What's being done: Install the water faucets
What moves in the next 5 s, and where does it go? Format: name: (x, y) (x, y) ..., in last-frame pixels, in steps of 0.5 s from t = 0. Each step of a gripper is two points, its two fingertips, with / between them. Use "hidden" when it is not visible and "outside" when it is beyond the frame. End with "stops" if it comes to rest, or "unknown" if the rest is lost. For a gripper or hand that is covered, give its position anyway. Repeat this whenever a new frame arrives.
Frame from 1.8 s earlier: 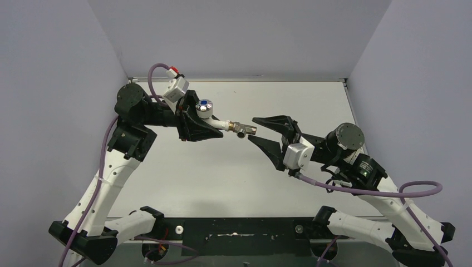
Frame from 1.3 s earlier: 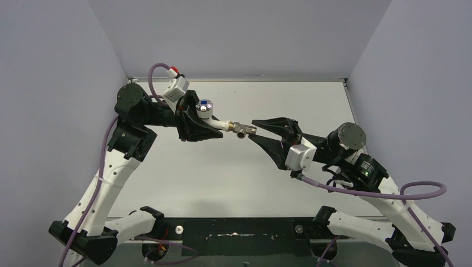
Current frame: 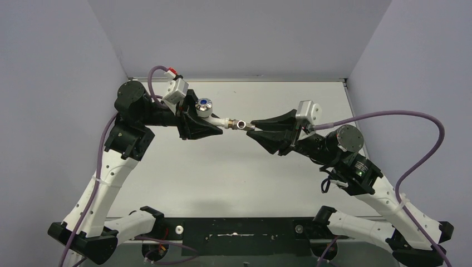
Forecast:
robot's right gripper: (248, 129)/(250, 124) (247, 127)/(249, 124) (251, 131)/(257, 120) (262, 134)/(270, 116) (252, 135)/(258, 118) (247, 135)/(250, 121) (248, 131)/(249, 124) (248, 131)/(249, 125) (247, 131)/(249, 125) (247, 131)/(248, 126) (246, 127)/(248, 124)

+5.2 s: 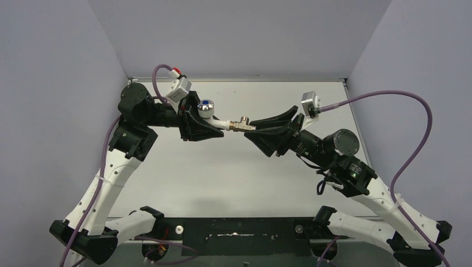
robot's right gripper: (246, 130)/(250, 123) (254, 135)/(261, 121) (255, 140)/(262, 119) (248, 137)/(251, 121) (248, 133)/(251, 122) (248, 131)/(250, 124) (248, 128)/(249, 123) (247, 131)/(249, 125) (245, 132)/(247, 127) (246, 136)/(251, 126) (252, 143)/(257, 127)

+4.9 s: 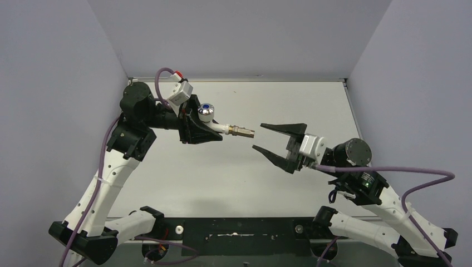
robot's right gripper: (252, 142)/(258, 125) (245, 141)/(248, 127) (247, 138)/(249, 127) (248, 135)/(249, 130) (247, 134)/(249, 128) (245, 132)/(247, 128) (246, 132)/(249, 126) (253, 134)/(260, 120) (255, 141)/(261, 120) (246, 145)/(248, 130) (247, 138)/(250, 128)

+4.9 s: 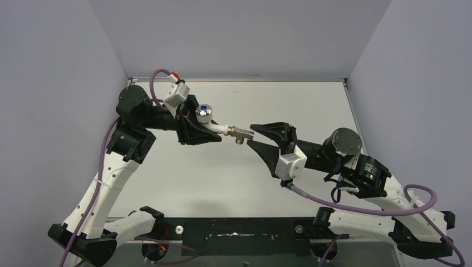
robot's right gripper: (247, 139)/(249, 128) (247, 138)/(249, 128) (247, 136)/(248, 130) (245, 134)/(247, 128) (245, 134)/(247, 128) (244, 133)/(245, 130) (246, 133)/(248, 128) (257, 143)/(265, 125) (257, 142)/(265, 119) (248, 144)/(251, 125) (245, 143)/(248, 129)

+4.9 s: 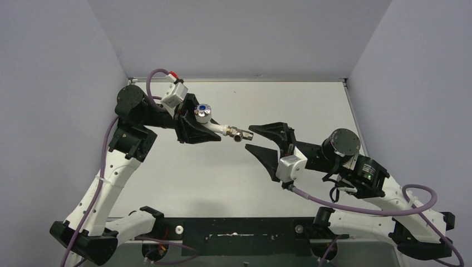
robot's right gripper: (246, 143)/(248, 129) (246, 138)/(247, 131) (245, 135)/(247, 130) (244, 134)/(246, 129) (242, 132)/(244, 129) (243, 132)/(248, 127) (259, 132)/(267, 120) (261, 140)/(270, 120) (247, 141)/(252, 123) (244, 138)/(247, 124) (243, 134)/(245, 125)

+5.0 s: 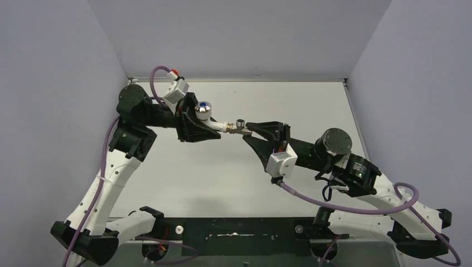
robot's right gripper: (243, 134)/(245, 126) (243, 133)/(245, 127) (241, 135)/(243, 129) (240, 133)/(242, 130) (245, 135)/(250, 127) (262, 135)/(271, 117) (248, 138)/(254, 119) (242, 136)/(244, 126) (243, 133)/(244, 127) (242, 133)/(244, 127) (238, 134)/(240, 129)

